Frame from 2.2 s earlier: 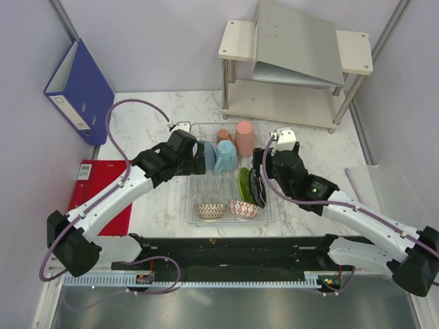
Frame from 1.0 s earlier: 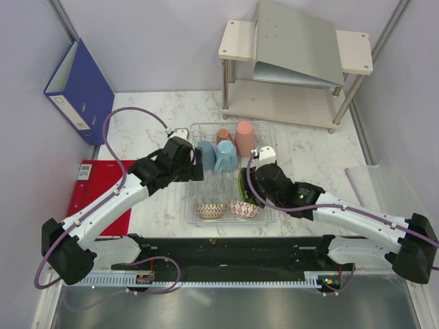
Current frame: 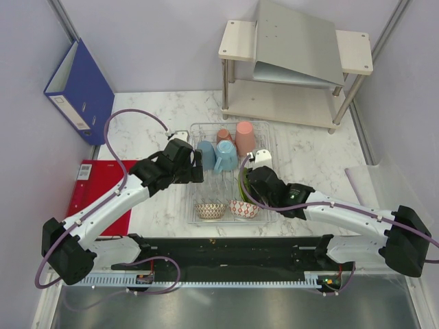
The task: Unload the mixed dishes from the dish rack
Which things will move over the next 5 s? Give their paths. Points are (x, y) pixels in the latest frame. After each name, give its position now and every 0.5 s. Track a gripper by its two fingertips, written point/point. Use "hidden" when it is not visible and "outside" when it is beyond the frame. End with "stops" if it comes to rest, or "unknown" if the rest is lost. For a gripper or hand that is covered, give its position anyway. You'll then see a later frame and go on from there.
black plate: hidden hidden hidden (261, 165) (248, 174) (237, 181) (234, 183) (233, 179) (206, 154) (161, 119) (154, 116)
robot's left gripper: (178, 175)/(201, 174) (179, 175)/(201, 174) (181, 164)/(204, 163) (197, 151)/(218, 155) (209, 156)/(226, 164) (214, 164)/(228, 173) (217, 175)/(225, 179) (222, 175)/(222, 175) (199, 144)/(199, 144) (146, 119)/(146, 119) (145, 120)/(145, 120)
robot's right gripper: (250, 183)/(252, 183) (249, 180)/(250, 180) (253, 158)/(254, 157) (254, 175)/(255, 174) (239, 189)/(239, 188) (230, 200)/(230, 199) (228, 199)/(228, 198) (226, 206)/(234, 188) (251, 173)/(281, 161) (277, 165)/(305, 162) (267, 173)/(294, 168)

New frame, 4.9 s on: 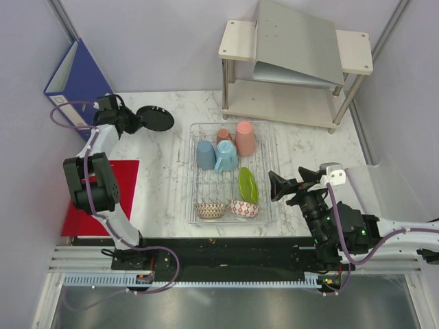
black plate: (155, 119) (152, 110) (157, 111) (159, 114) stops
robot's left gripper: (146, 122)/(146, 122) (143, 112)/(143, 112) (148, 115)/(149, 114) (150, 125)/(155, 117) (146, 125)/(156, 108) (173, 129)/(188, 116) (168, 145)/(187, 138) (164, 168)/(183, 161) (165, 169)/(184, 163) (167, 173)/(186, 167) (169, 174)/(188, 168)
robot's right gripper: (269, 171)/(297, 167) (261, 169)/(289, 164) (256, 163)/(284, 157) (259, 161)/(286, 156) (261, 163)/(287, 158) (248, 166)/(274, 160) (241, 169)/(260, 162) (231, 175)/(248, 169) (235, 183)/(246, 179) (241, 182)/(241, 182) (240, 178)/(241, 178)

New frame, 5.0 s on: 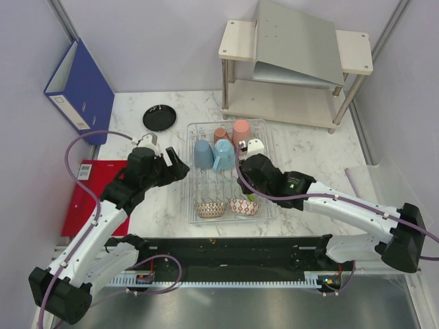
lime green plate: (248, 182) (248, 163) (247, 175) (234, 180) (226, 184) (219, 178) (195, 146) (152, 137) (148, 145) (147, 141) (149, 147)
robot's left gripper: (169, 174)/(188, 168) (178, 164)/(196, 159) (201, 156)/(215, 155) (204, 165)/(216, 165) (208, 169)/(213, 170) (210, 171)/(210, 171) (192, 145)/(192, 145) (137, 142)/(137, 142) (132, 149)/(132, 149) (132, 146)/(132, 146) (134, 167)/(142, 155)
robot's right gripper: (240, 179)/(241, 179) (248, 173)/(249, 172) (243, 190)/(243, 189) (230, 195)/(230, 195) (224, 200)/(224, 199) (222, 204)/(226, 188) (238, 178)/(265, 161) (257, 168)/(285, 160) (253, 175)/(280, 166) (249, 176)/(276, 167) (240, 180)/(267, 169)

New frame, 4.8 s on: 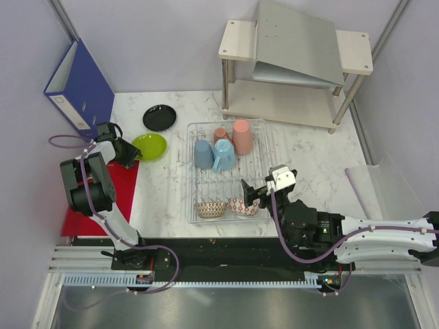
light blue mug with handle: (224, 155) (224, 155) (224, 155) (224, 155) (224, 155) (224, 155) (224, 155) (224, 155) (224, 152) (228, 141) (236, 136)
robot's left gripper: (136, 163)/(141, 156) (134, 168)/(145, 151) (157, 152)/(173, 140) (197, 150)/(214, 148) (214, 154)/(229, 158) (212, 160)/(226, 164) (215, 163)/(224, 166) (218, 169)/(221, 170) (215, 170)/(217, 171) (219, 158)/(221, 159) (237, 156)/(238, 157)
robot's right gripper: (242, 179)/(269, 168) (242, 179)/(269, 168) (236, 171)/(261, 163) (243, 149)/(268, 149) (247, 150)/(272, 149) (253, 155)/(278, 154) (255, 158)/(280, 157) (257, 160)/(282, 159) (258, 159)/(283, 159) (268, 154)/(289, 156) (272, 145)/(292, 148)

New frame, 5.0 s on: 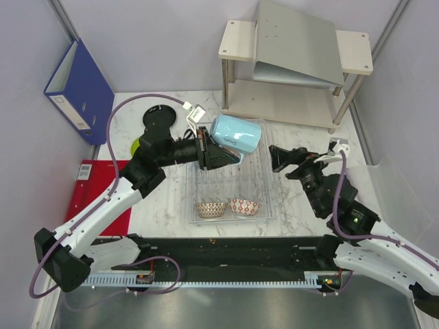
light blue mug with handle: (236, 136) (229, 136) (224, 137) (226, 140) (234, 144) (250, 139) (277, 135) (302, 136) (300, 140) stops
robot's left gripper: (237, 156)/(238, 157) (230, 154)/(229, 154) (229, 159)/(228, 159) (230, 161)/(228, 161) (235, 167)/(234, 168) (239, 167)/(237, 167) (208, 150)/(221, 143) (187, 150)/(204, 146) (188, 157)/(206, 152) (188, 159)/(206, 155) (190, 161)/(208, 156)
robot's right gripper: (272, 145)/(292, 148) (267, 149)/(279, 148) (245, 148)/(258, 145) (257, 142)/(270, 139) (239, 142)/(251, 139) (250, 142)/(251, 142) (291, 125)/(293, 125) (313, 142)/(314, 143) (312, 144)/(313, 145) (306, 141)/(316, 147) (301, 126)/(319, 139)

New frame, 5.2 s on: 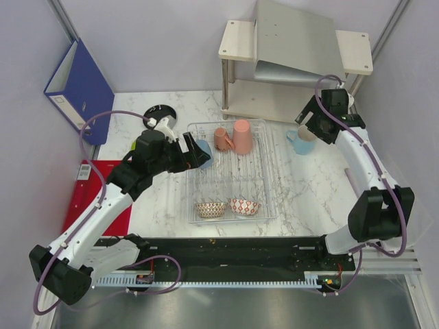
blue tumbler: (203, 154) (203, 154) (203, 154) (203, 154) (204, 154) (205, 148) (222, 144) (226, 141) (227, 142) (234, 145) (253, 142)
robot's left gripper: (190, 161)/(209, 156) (196, 154)/(216, 150) (193, 134)/(216, 132) (193, 146)/(214, 145) (197, 153)/(211, 152) (193, 152)/(208, 151) (212, 141)/(223, 142) (220, 141)/(218, 138) (222, 144)/(217, 141) (226, 148)/(222, 145) (226, 152)/(226, 147)
robot's right gripper: (300, 122)/(319, 135) (272, 142)/(292, 148) (267, 154)/(288, 156) (266, 155)/(287, 157) (267, 154)/(287, 156) (267, 155)/(287, 157) (262, 150)/(279, 153) (259, 148)/(273, 148) (251, 145)/(262, 144) (239, 148)/(246, 147) (254, 147)/(254, 147)

